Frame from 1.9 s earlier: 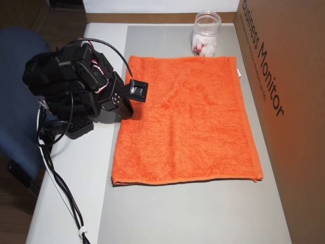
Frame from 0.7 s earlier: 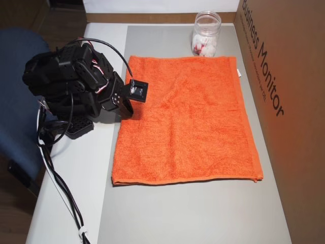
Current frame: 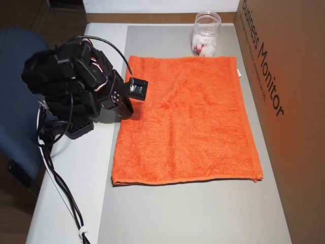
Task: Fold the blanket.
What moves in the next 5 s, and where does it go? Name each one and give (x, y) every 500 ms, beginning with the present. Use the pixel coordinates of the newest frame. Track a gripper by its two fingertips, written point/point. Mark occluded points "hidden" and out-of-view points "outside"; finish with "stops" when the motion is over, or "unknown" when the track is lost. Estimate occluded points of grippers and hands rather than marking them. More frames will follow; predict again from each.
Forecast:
black robot gripper: (133, 112)/(131, 116) (137, 95)/(135, 98) (141, 77)/(139, 80) (135, 60)/(133, 63) (132, 40)/(131, 43) (128, 36)/(114, 32) (132, 37)/(113, 27) (138, 39)/(124, 34) (142, 40)/(128, 37) (140, 47)/(126, 45) (138, 55)/(125, 54)

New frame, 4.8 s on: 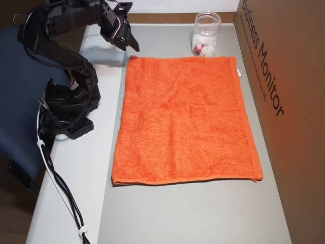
orange towel: (185, 122) (185, 122) (185, 122) (185, 122) (185, 122) (185, 122) (184, 121) (184, 119) (183, 117) stops
black robot gripper: (139, 51)/(125, 50) (138, 61)/(125, 60) (139, 64)/(126, 63) (140, 63)/(128, 62) (138, 63)/(129, 62) (135, 63)/(130, 62) (135, 61)/(132, 60) (142, 49)/(139, 48) (142, 35)/(140, 37) (151, 30)/(150, 33) (162, 28)/(161, 30)

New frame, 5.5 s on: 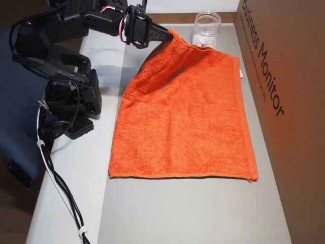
orange towel: (184, 116) (185, 120) (187, 122) (191, 127) (194, 130) (197, 133) (199, 134) (201, 136) (203, 139) (206, 142) (207, 143)
black robot gripper: (173, 36)/(172, 39) (178, 51)/(177, 54) (193, 53)/(191, 56) (208, 59)/(207, 63) (220, 69)/(218, 73) (230, 91)/(229, 95) (242, 111)/(241, 116) (250, 137)/(249, 143) (256, 153)/(255, 158) (259, 159)/(259, 166) (259, 165)/(258, 182)

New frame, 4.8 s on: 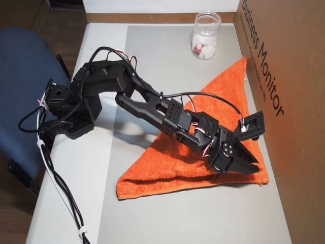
black robot gripper: (258, 163)/(258, 170) (258, 167)/(256, 193) (251, 163)/(248, 190) (238, 162)/(228, 192) (214, 150)/(200, 180) (191, 140)/(175, 165) (167, 134)/(153, 149) (144, 151)/(132, 155) (125, 166)/(114, 163) (128, 171)/(118, 168) (135, 176)/(122, 177)

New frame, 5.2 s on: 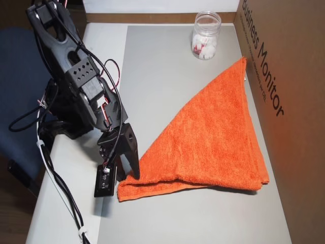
orange towel: (208, 143) (208, 143) (208, 144) (208, 144) (201, 149) (195, 153) (198, 152) (204, 148) (209, 141) (211, 133) (212, 127)
black robot gripper: (138, 178)/(123, 180) (136, 178)/(122, 181) (140, 182)/(125, 183) (140, 184)/(126, 185) (130, 187)/(117, 186) (123, 191)/(110, 189) (141, 176)/(128, 177) (169, 147)/(157, 152) (188, 102)/(179, 111) (199, 69)/(191, 78) (210, 52)/(204, 60)

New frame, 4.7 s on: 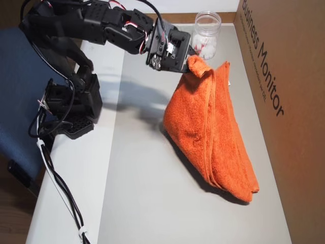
orange towel: (211, 130) (213, 124) (214, 119) (216, 116) (216, 118) stops
black robot gripper: (201, 59)/(194, 68) (215, 47)/(211, 55) (224, 40)/(222, 48) (226, 42)/(223, 49) (224, 50)/(222, 55) (221, 58)/(219, 64) (220, 60)/(218, 66) (220, 62)/(219, 67) (219, 62)/(218, 67) (221, 62)/(220, 66) (221, 63)/(220, 66)

